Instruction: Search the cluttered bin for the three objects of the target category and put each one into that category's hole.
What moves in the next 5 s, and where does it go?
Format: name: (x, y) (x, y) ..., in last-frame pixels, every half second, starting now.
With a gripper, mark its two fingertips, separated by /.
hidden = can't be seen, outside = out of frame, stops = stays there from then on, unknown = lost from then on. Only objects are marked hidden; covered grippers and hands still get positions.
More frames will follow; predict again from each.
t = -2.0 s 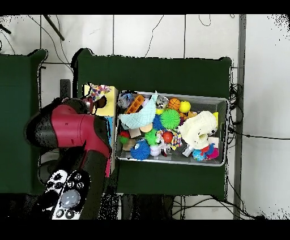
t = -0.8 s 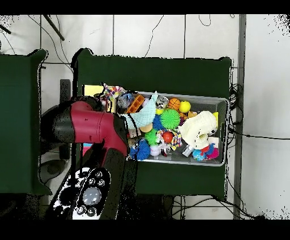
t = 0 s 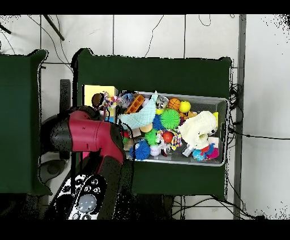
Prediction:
multicolored patterned cloth: (111, 101) (109, 102) (108, 102) (108, 102) (108, 102) (108, 102) (112, 102) (113, 103) (111, 106) (107, 108) (103, 108)
gripper: (102, 107)/(102, 107) (101, 108)/(101, 108) (100, 108)/(100, 108) (100, 107)/(100, 107) (100, 107)/(100, 107) (101, 107)/(101, 107) (106, 106)/(106, 106) (107, 109)/(107, 109) (105, 112)/(105, 112) (98, 114)/(98, 114) (95, 113)/(95, 113)

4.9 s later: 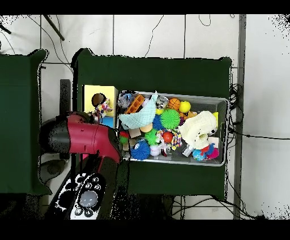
multicolored patterned cloth: (103, 108) (102, 107) (102, 105) (102, 104) stops
gripper: (95, 113)/(95, 113) (95, 111)/(95, 111) (94, 108)/(94, 108) (94, 107)/(94, 107) (94, 107)/(94, 107) (94, 107)/(94, 107) (92, 107)/(92, 107) (91, 108)/(91, 108) stops

